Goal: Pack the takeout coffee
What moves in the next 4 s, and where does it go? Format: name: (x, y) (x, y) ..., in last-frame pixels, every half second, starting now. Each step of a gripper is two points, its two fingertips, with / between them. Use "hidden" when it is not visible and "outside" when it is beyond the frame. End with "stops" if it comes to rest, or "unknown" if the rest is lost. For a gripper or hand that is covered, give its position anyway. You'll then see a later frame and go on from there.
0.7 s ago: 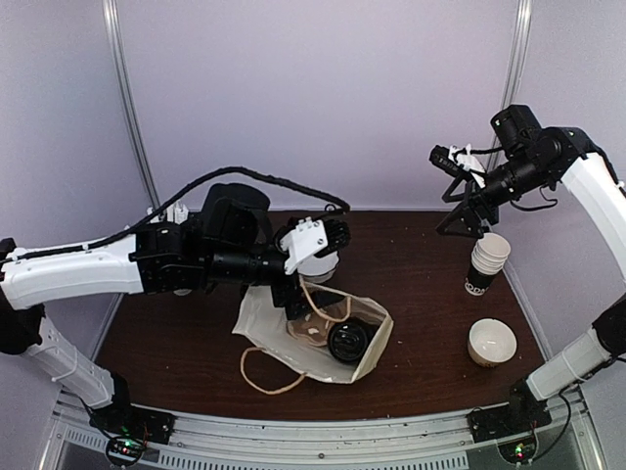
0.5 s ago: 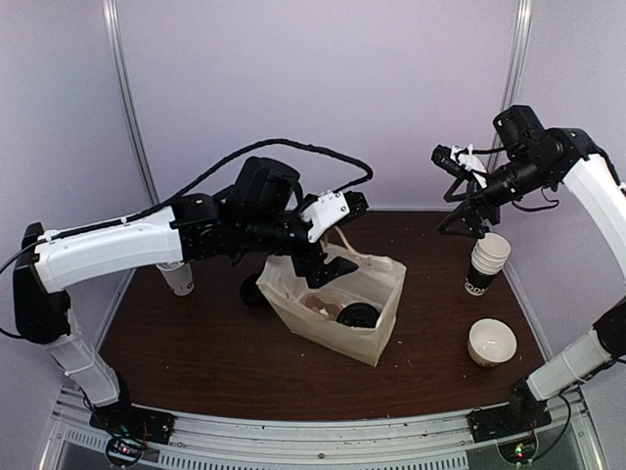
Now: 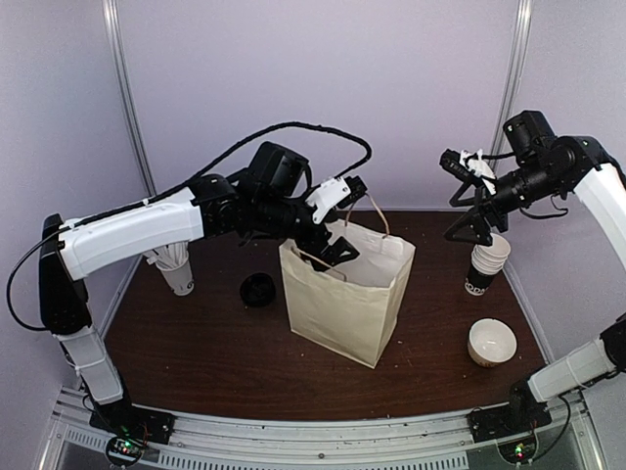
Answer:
white wrapped straw: (172, 246) (172, 246) (172, 246) (172, 246) (172, 246) (170, 241) (167, 219) (229, 176) (297, 193)
robot's left gripper: (336, 219)/(357, 255) (267, 164)/(298, 189) (178, 211)/(195, 216) (173, 221)/(185, 222) (178, 221)/(190, 223) (181, 219)/(181, 219) (151, 178)/(152, 178) (194, 132)/(194, 132) (283, 150)/(283, 150)
robot's right gripper: (447, 236)/(453, 204) (446, 229)/(457, 199) (446, 221)/(461, 202) stops

